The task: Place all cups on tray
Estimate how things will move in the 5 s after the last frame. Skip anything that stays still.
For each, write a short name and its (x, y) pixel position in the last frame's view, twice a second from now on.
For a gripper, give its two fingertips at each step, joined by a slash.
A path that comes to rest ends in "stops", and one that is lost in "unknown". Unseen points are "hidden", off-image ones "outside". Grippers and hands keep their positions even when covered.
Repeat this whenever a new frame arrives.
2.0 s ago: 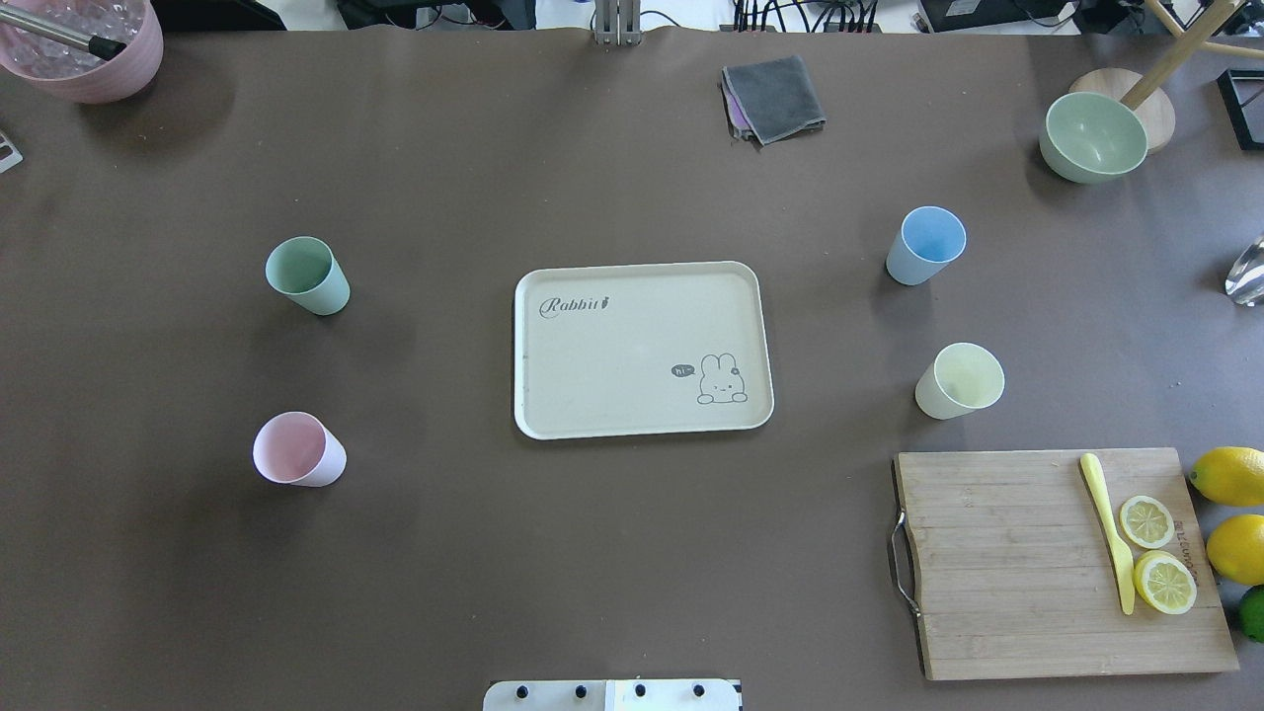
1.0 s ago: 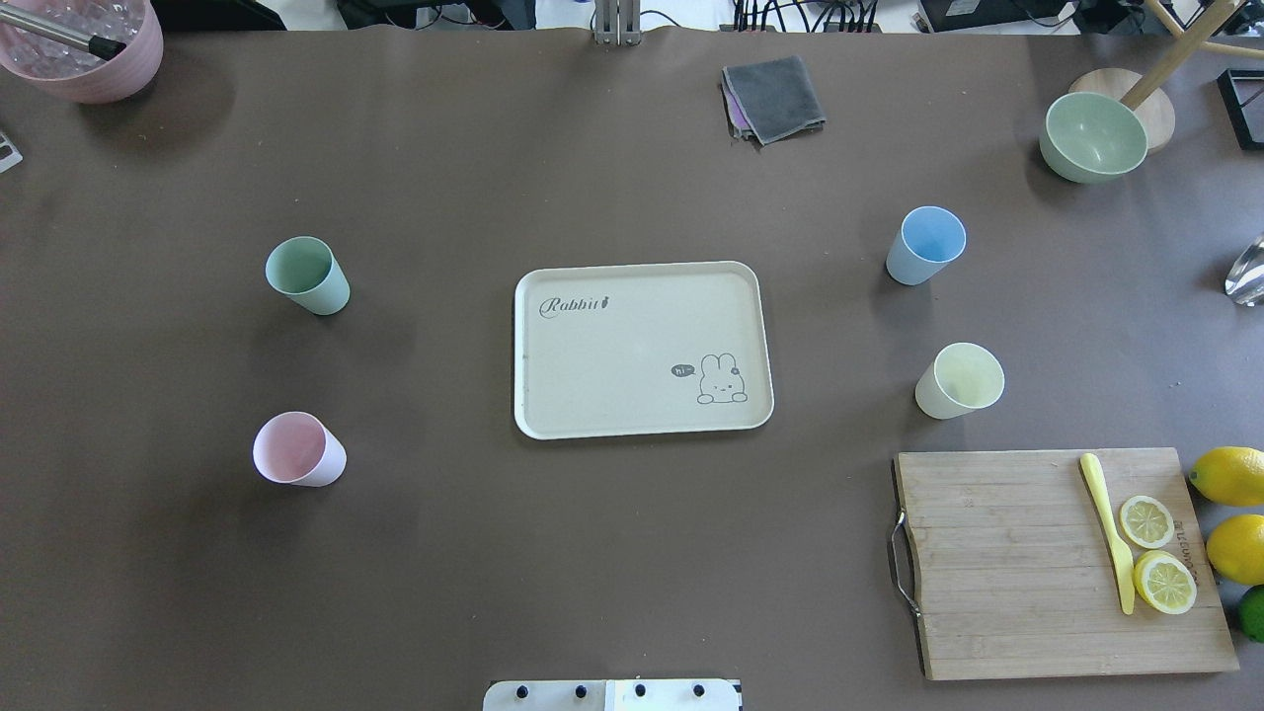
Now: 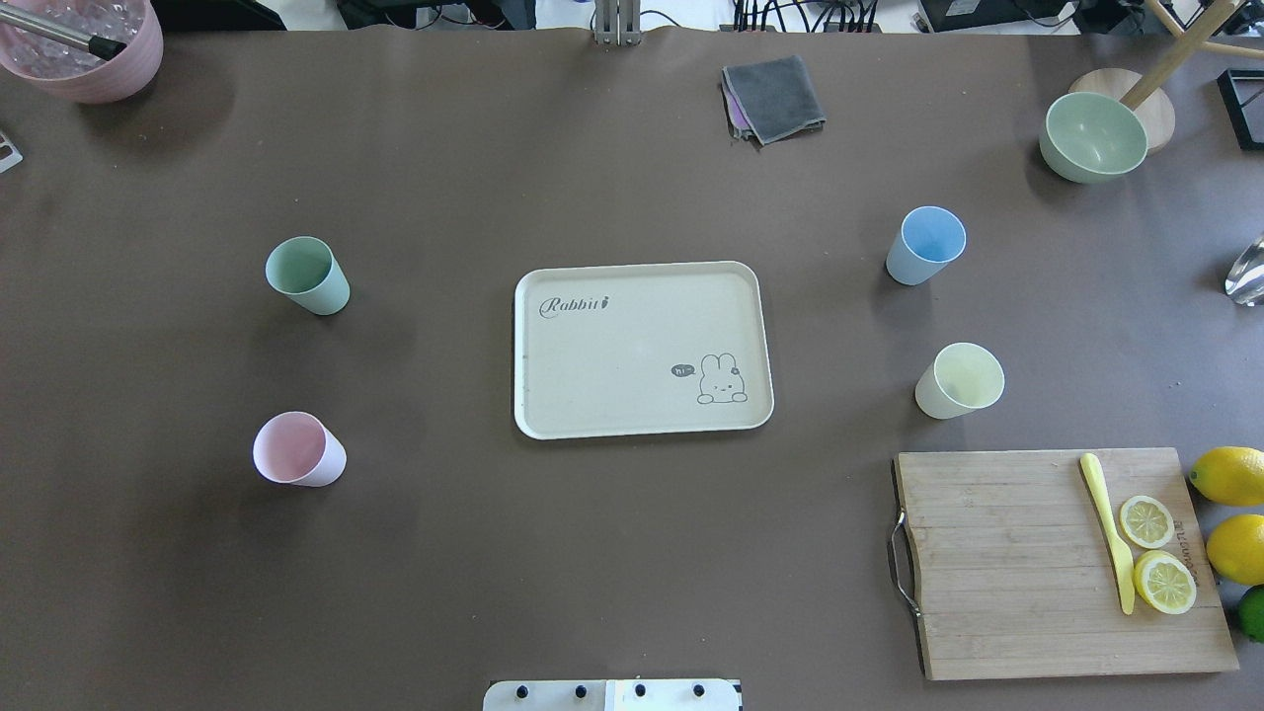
pink cup: (298, 448) (298, 448) (298, 448) (298, 448) (298, 448) (298, 448) (298, 448) (298, 448) (298, 448) (313, 438) (345, 401)
robot's left gripper: outside outside outside outside (16, 257)/(84, 252) (127, 332)/(197, 324) (209, 402)/(278, 398) (233, 430)/(298, 430) (252, 436)/(302, 437) (282, 432)/(303, 432) (295, 409)/(297, 409)
robot's right gripper: outside outside outside (1222, 243)/outside (1127, 246)/(1199, 245) (1028, 276)/(1100, 277) (988, 292)/(1060, 293) (975, 310)/(1046, 311) (971, 328)/(1043, 328) (971, 345)/(1042, 345) (969, 357)/(1040, 357)

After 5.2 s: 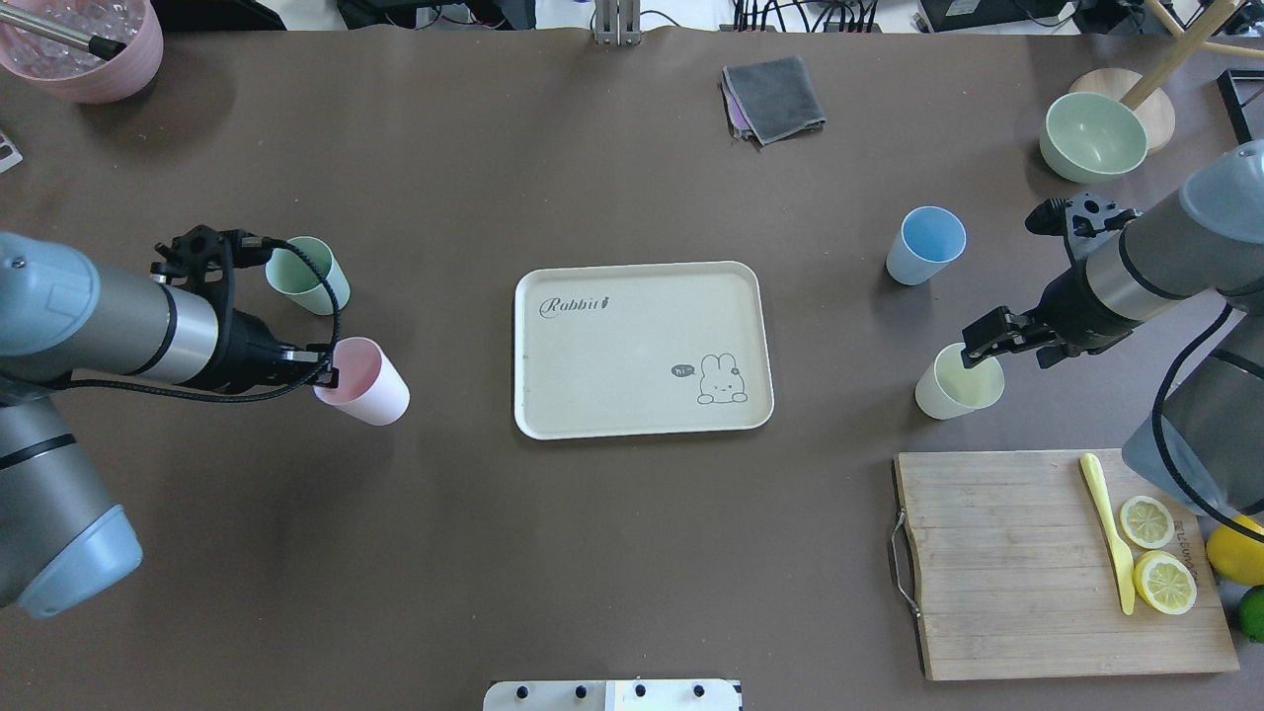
pink cup: (361, 381) (459, 336) (508, 336) (543, 344) (550, 357) (558, 371) stops
pale yellow cup: (960, 381) (960, 381) (952, 377) (936, 370) (890, 352) (844, 334) (801, 340) (761, 359) (725, 376) stops
robot's left gripper: (335, 378)/(337, 378) (432, 334)/(434, 334) (484, 333)/(487, 332) (531, 357)/(533, 357) (531, 364)/(533, 364) (527, 371)/(551, 369) (477, 332)/(553, 327) (351, 231)/(428, 238) (239, 174)/(313, 190) (193, 184)/(265, 204) (197, 203)/(266, 220)
robot's right gripper: (967, 362)/(1037, 361) (960, 380)/(1011, 378) (975, 381)/(983, 381) (964, 366)/(966, 366) (941, 349)/(943, 348) (879, 330)/(881, 330) (816, 346)/(819, 346) (768, 360)/(771, 360) (751, 378)/(753, 378) (750, 384)/(753, 384) (748, 375)/(769, 374)

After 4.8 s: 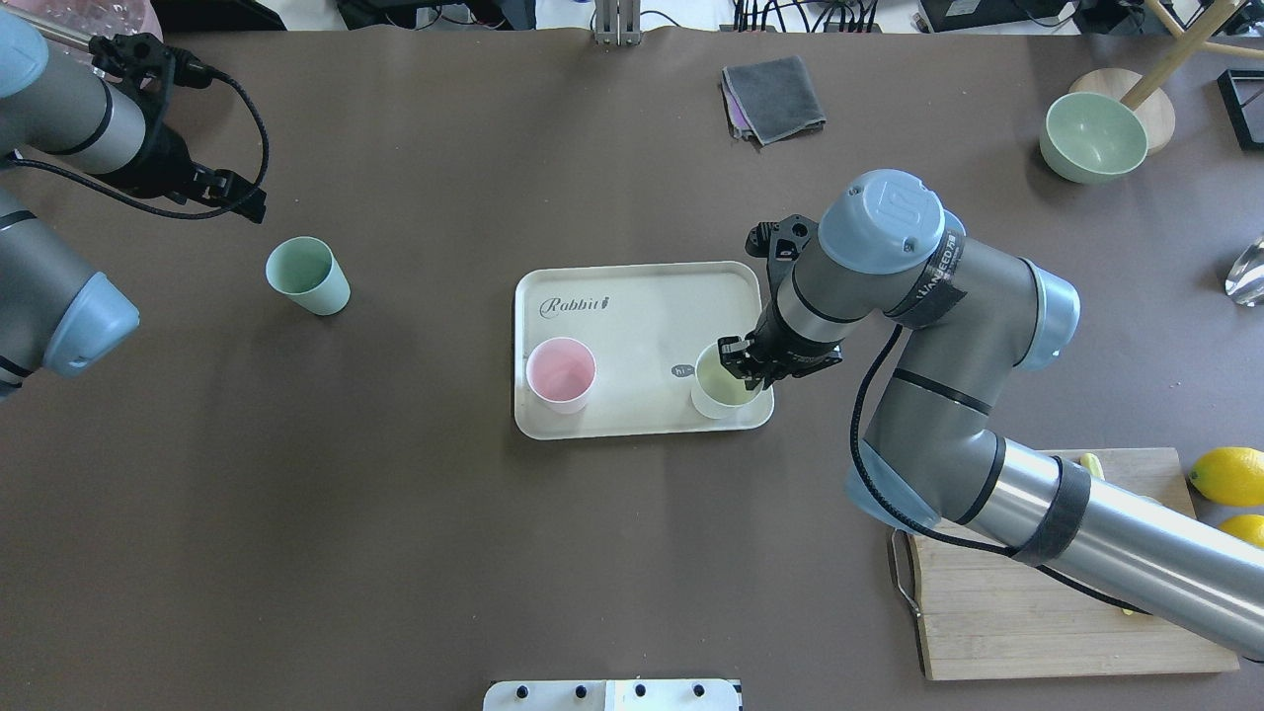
green cup: (308, 275) (308, 275) (308, 274) (319, 262) (362, 232) (489, 242) (512, 259) (544, 281) (575, 304) (567, 287) (563, 290)
robot's left gripper: (189, 196)/(260, 214) (234, 232)/(301, 245) (257, 267)/(305, 277) (296, 263)/(297, 264) (373, 216)/(375, 216) (467, 245)/(469, 245) (486, 263)/(489, 263) (516, 309)/(519, 309) (555, 312)/(557, 312) (542, 289)/(544, 289) (522, 280)/(559, 278)
robot's right gripper: (752, 382)/(759, 382) (738, 358)/(788, 359) (747, 319)/(821, 325) (813, 268)/(887, 277) (931, 247)/(1006, 244) (980, 248)/(1052, 239) (952, 248)/(1021, 242) (939, 242)/(1008, 236) (940, 243)/(1009, 237) (938, 244)/(1007, 238) (927, 257)/(993, 252)

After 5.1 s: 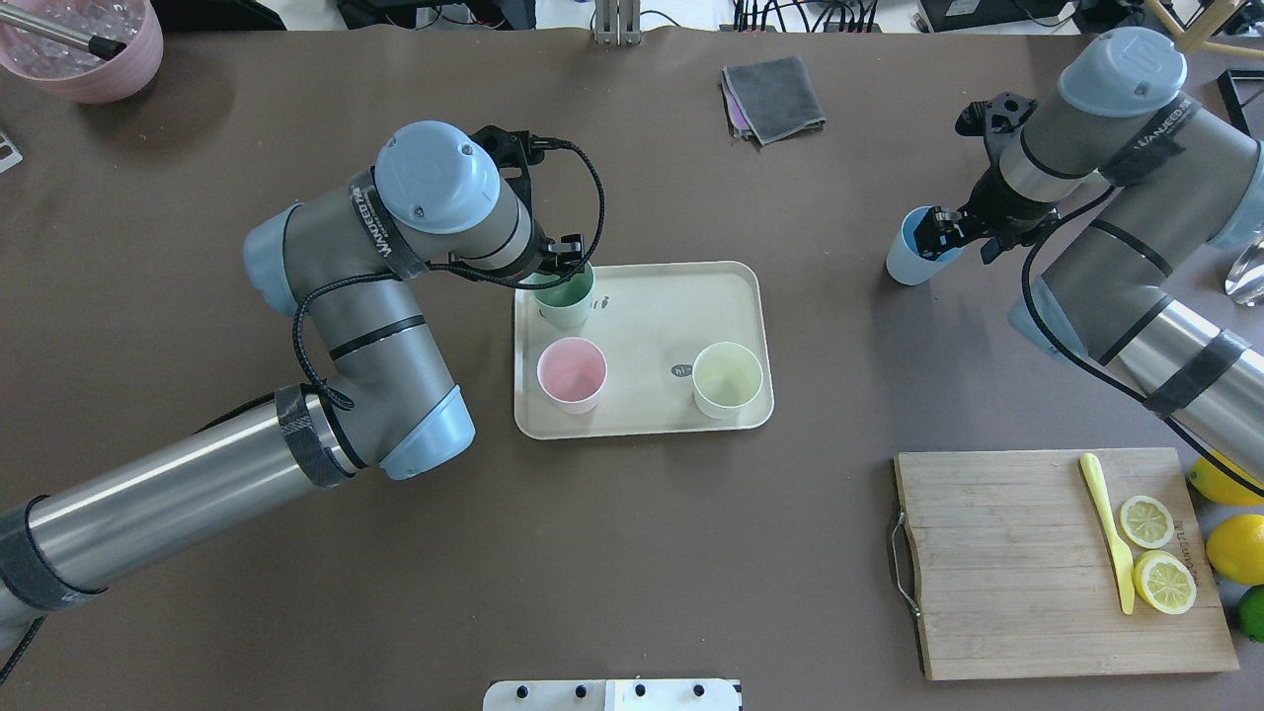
blue cup: (924, 245) (910, 247) (853, 226) (785, 216) (722, 254) (715, 271) stops
robot's left gripper: (516, 276)/(563, 273) (494, 252)/(566, 246) (474, 226)/(547, 221) (377, 188)/(450, 194) (308, 177)/(381, 190) (282, 165)/(356, 177) (200, 130)/(276, 152) (54, 121)/(135, 150) outside outside outside
robot's right gripper: (926, 260)/(988, 255) (930, 254)/(940, 254) (914, 227)/(917, 227) (802, 223)/(805, 223) (741, 273)/(744, 273) (725, 279)/(750, 281) (732, 211)/(802, 219) (887, 165)/(963, 171) (1013, 141)/(1090, 149) (1226, 152)/outside outside

